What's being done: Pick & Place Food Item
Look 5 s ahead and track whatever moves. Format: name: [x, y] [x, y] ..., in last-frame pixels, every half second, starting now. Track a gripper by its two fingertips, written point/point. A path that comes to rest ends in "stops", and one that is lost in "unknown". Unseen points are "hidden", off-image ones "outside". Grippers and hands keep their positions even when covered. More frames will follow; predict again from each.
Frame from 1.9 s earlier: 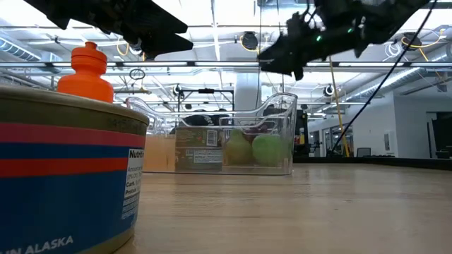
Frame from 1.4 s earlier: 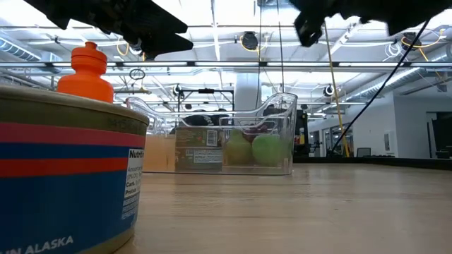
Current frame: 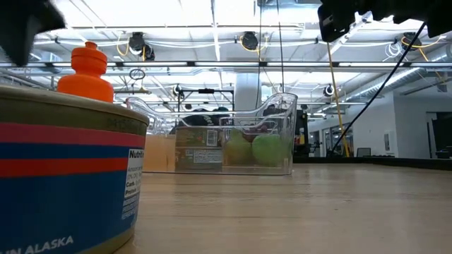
orange fruit: hidden hidden hidden [108, 40] [172, 42] [180, 50] [180, 57] [220, 52] [272, 2] [270, 0] [253, 0]
robot's left gripper: [30, 51]/outside outside outside [83, 52]/[47, 24] [172, 27]/[160, 14] [180, 34]/[169, 25] [181, 33]/[170, 24] outside outside outside outside
robot's right gripper: outside outside outside outside outside [208, 53]/[210, 72] [181, 44]/[187, 65] [217, 40]/[220, 57] outside/[266, 10] outside outside

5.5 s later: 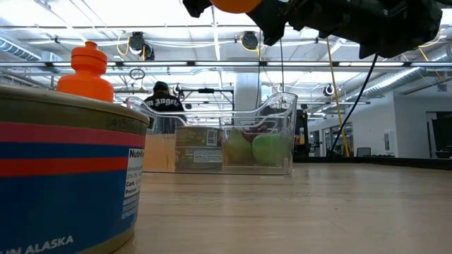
orange fruit: [236, 0] hidden hidden hidden [245, 0] [228, 0] [231, 48] [234, 96] [233, 123] [237, 147] [237, 147]
robot's left gripper: outside outside outside outside outside outside [226, 34]/[233, 23] [233, 112]/[243, 103] [227, 119]/[238, 109] [227, 120]/[241, 107] [216, 91]/[228, 75]
robot's right gripper: outside outside outside outside outside outside/[267, 13] [306, 6]/[295, 40] [307, 15]/[296, 47] stops

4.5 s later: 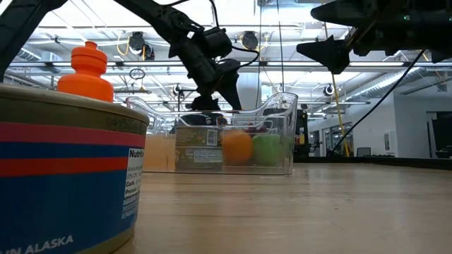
blue salmon can: [54, 174] [54, 174] [54, 174] [54, 174] [54, 174] [157, 171] [260, 168] [307, 167] [311, 167] [321, 166] [327, 166]
robot's left gripper: [227, 120]/[241, 107] [216, 91]/[228, 75] [185, 15]/outside [142, 18]/outside [141, 35]/[131, 2] [143, 37]/[133, 7] stops
robot's right gripper: [307, 15]/[296, 47] [307, 14]/[296, 48] outside/[299, 36] outside outside [139, 5]/[175, 127] [334, 136]/[319, 144] [308, 158]/[312, 149] [319, 101]/[337, 106] [342, 145]/[362, 135] [367, 144]/[389, 130]

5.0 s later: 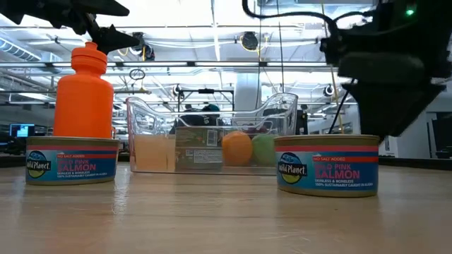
blue salmon can: [327, 166] [319, 166] [316, 166] [322, 157] [327, 148] [331, 145] [321, 146] [314, 147] [314, 147] [317, 147] [319, 147]
robot's right gripper: [367, 144]/[389, 130] [353, 139]/[376, 133] [344, 135]/[366, 133] [364, 153]/[387, 141] [390, 177]/[411, 156] [375, 103]/[398, 124] [320, 125]/[347, 141] [316, 112]/[346, 120] [300, 127]/[333, 130] [314, 143]/[348, 142] [308, 153]/[338, 150]

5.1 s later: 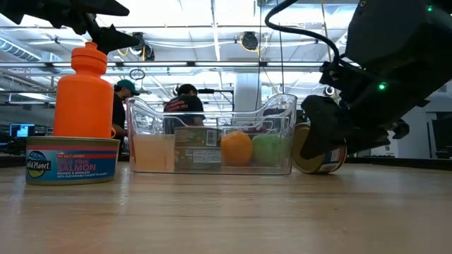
blue salmon can: [319, 147] [340, 135] [263, 0] [232, 73] [222, 123] [228, 143] stops
blue salmon can: [72, 160] [72, 160] [72, 160] [72, 160] [72, 160] [72, 160] [72, 160] [72, 160] [74, 160] [73, 163] [40, 167]
robot's left gripper: [143, 37]/[133, 7] [143, 37]/[133, 7] [143, 37]/[133, 7] [143, 37]/[133, 7] [143, 37]/[133, 7] [143, 37]/[133, 7] [143, 37]/[133, 6] [139, 35]/outside [80, 78]/outside [42, 143]/outside [81, 87]/outside
robot's right gripper: [305, 153]/[333, 150] [334, 145]/[347, 143] [268, 5]/[274, 15] [245, 89]/[244, 73] [246, 92]/[244, 65] [232, 35]/[246, 26] outside outside outside outside outside

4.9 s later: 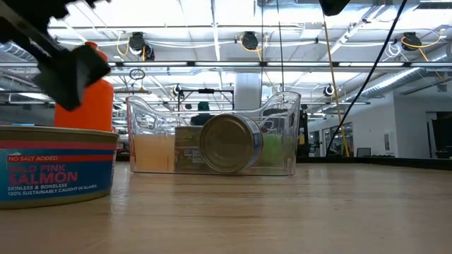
blue salmon can: [40, 167] [40, 167] [45, 167] [50, 168] [56, 169] [50, 147] [26, 137] [24, 139] [25, 139] [36, 140] [56, 141]
robot's left gripper: [81, 92]/outside [55, 132]/[35, 111] [54, 142]/[36, 124] [58, 137]/[36, 107] [62, 145]/[43, 117] [56, 152]/[46, 134] [34, 158]/[35, 159] [36, 101]/[26, 66] [30, 87]/[11, 41] [30, 116]/[19, 89] [68, 116]/[88, 94]

